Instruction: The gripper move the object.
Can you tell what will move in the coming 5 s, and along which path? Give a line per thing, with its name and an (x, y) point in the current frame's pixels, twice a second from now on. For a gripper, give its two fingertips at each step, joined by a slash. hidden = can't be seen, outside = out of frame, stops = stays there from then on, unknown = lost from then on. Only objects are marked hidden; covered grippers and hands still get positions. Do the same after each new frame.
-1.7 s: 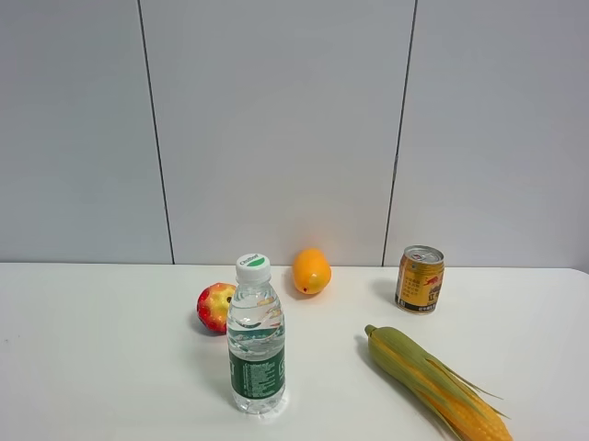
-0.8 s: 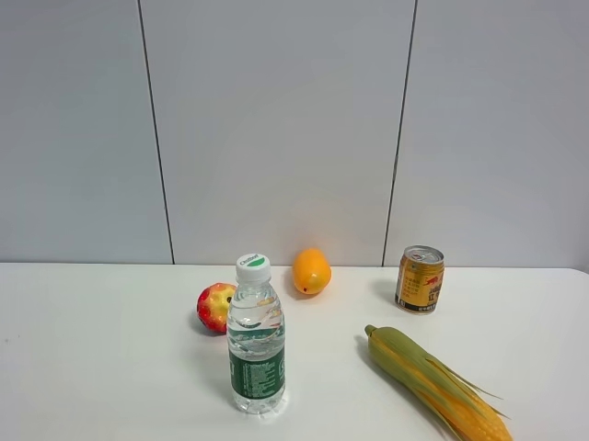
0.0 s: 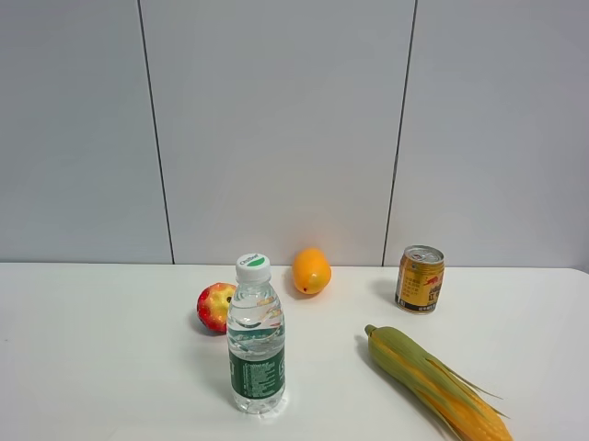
red and yellow multicolored ball: (220, 308) (220, 308) (220, 308) (220, 308) (220, 308) (220, 308) (220, 308) (219, 307) (217, 305) (218, 306) (214, 258)
black robot gripper: outside outside (111, 142)/(171, 141) (153, 201)/(207, 209) (176, 239)/(226, 249) (188, 264)/(236, 273) (201, 289)/(247, 297) (204, 297)/(243, 306) (207, 305)/(240, 315) (210, 308)/(236, 317) (210, 262)/(233, 272)

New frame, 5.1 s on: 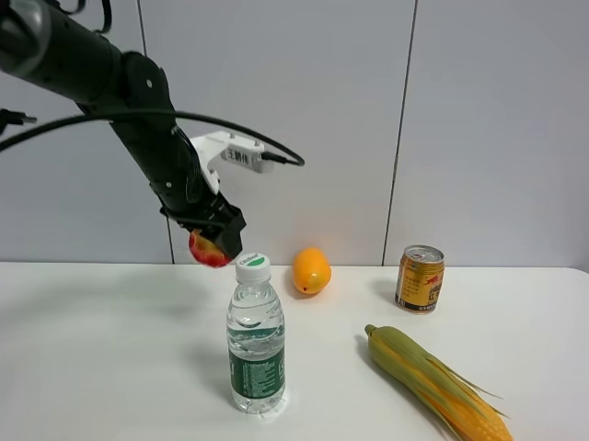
red and yellow multicolored ball: (213, 243) (280, 181) (324, 171) (332, 240) (334, 288) (332, 307) (331, 310) (330, 309) (326, 309) (314, 312) (309, 313)
black robot gripper: (210, 248)/(233, 259) (278, 185)/(306, 196) (321, 176)/(352, 186) (329, 245)/(357, 257) (331, 292)/(357, 306) (330, 311)/(353, 327) (328, 314)/(354, 331) (326, 311)/(357, 331) (324, 309)/(360, 332) (320, 270)/(347, 285) (272, 191)/(295, 202)

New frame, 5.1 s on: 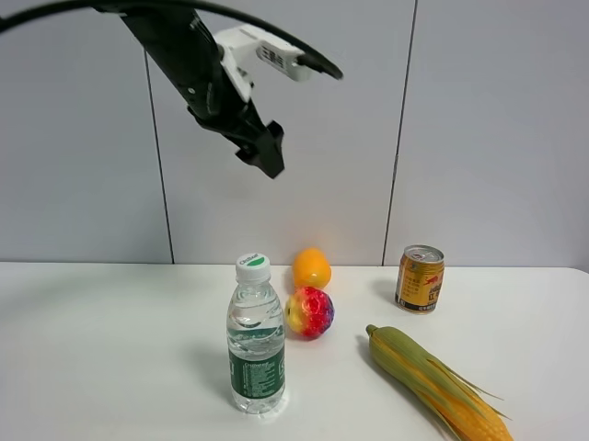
black robot gripper: (250, 164)/(274, 177) (115, 135)/(145, 147) (0, 112)/(20, 122) outside outside outside outside outside outside outside outside

